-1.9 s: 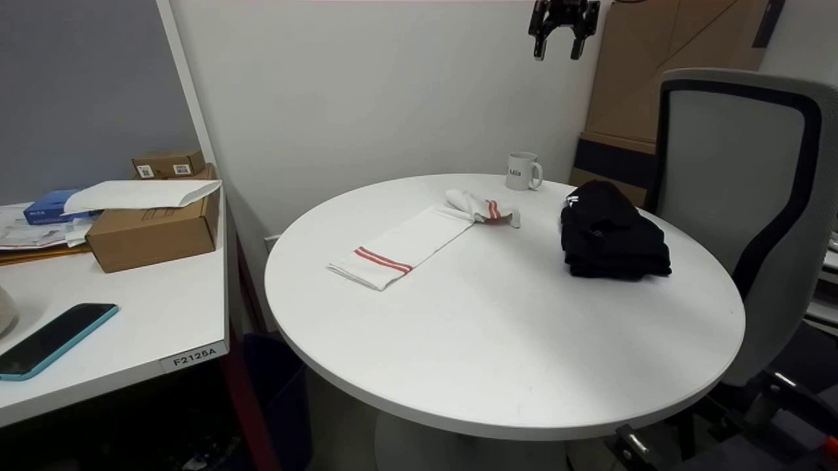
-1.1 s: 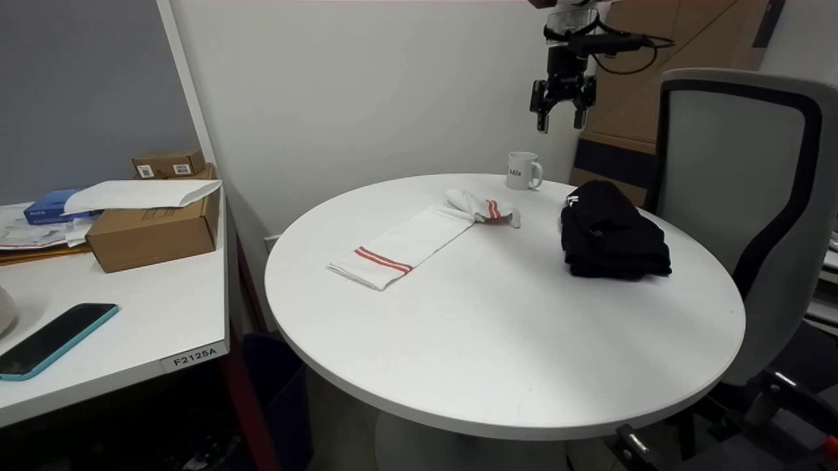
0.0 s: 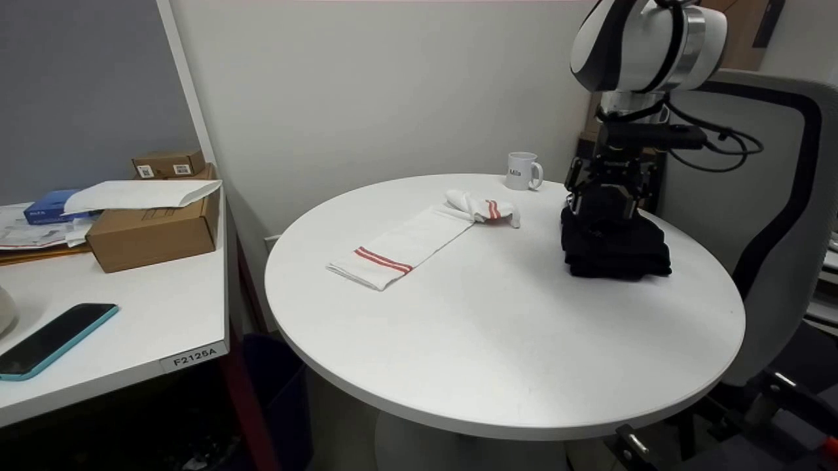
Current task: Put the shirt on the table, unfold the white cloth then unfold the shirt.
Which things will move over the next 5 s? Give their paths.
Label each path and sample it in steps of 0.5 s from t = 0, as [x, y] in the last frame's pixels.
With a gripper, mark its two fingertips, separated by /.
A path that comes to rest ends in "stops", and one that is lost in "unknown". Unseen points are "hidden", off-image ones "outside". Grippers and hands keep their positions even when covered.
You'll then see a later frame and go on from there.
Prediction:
black shirt: [611, 235] [611, 235] [611, 235] [611, 235] [611, 235] [611, 236] [611, 236] [611, 237] [611, 237] [607, 225] [602, 211]
gripper: [625, 217]/[578, 215] [668, 237]/[613, 225] [676, 214]/[621, 199] [653, 200]/[602, 186] [633, 205]/[584, 193] [633, 216]/[585, 207] [625, 226]/[578, 219] [617, 232]/[576, 226] [596, 228]/[580, 226] [579, 182]/[577, 182] [583, 108]/[582, 108]

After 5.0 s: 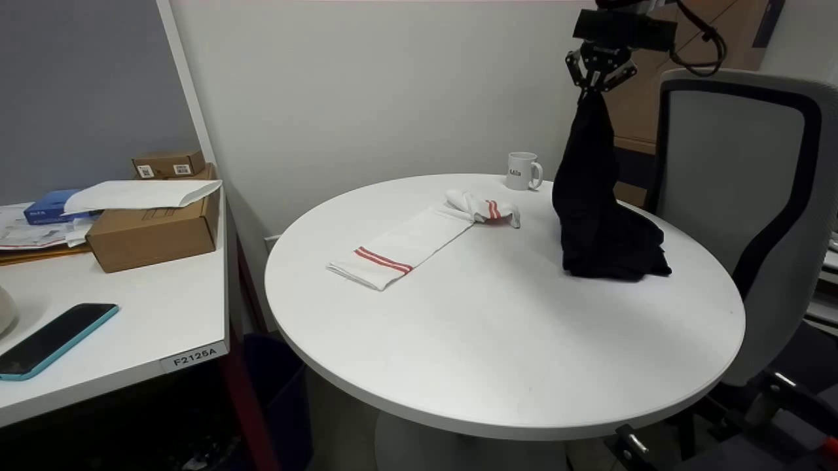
black shirt: [602, 211] [591, 190] [580, 170] [571, 146] [560, 104] [553, 72] [561, 43] [571, 17] [535, 33] [495, 35] [465, 40]
gripper: [583, 108]/[582, 108] [579, 71]/[577, 71] [578, 29]/[577, 29] outside outside outside outside outside outside outside outside

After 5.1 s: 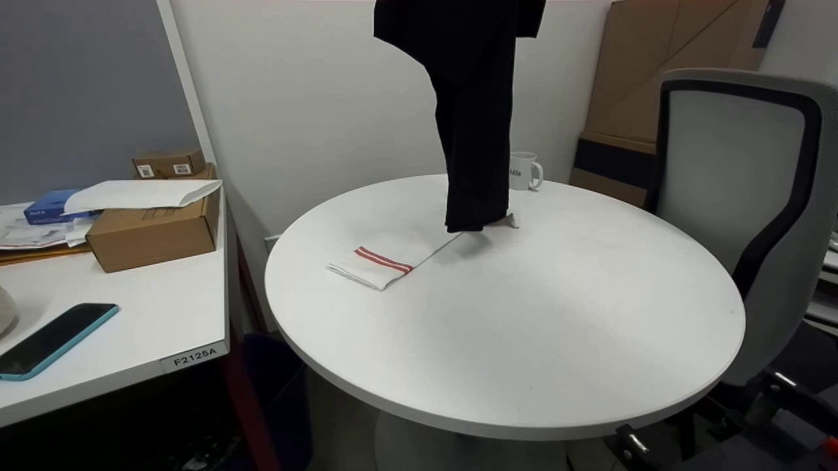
black shirt: [463, 42] [495, 78] [521, 102] [488, 123] [464, 149] [479, 172] [528, 184] [547, 194] [556, 213] [563, 233] [568, 249]
gripper: outside outside outside outside outside outside outside [606, 11]/[604, 11] [645, 45]/[644, 45] [672, 75]/[648, 77] [669, 47]/[626, 51]

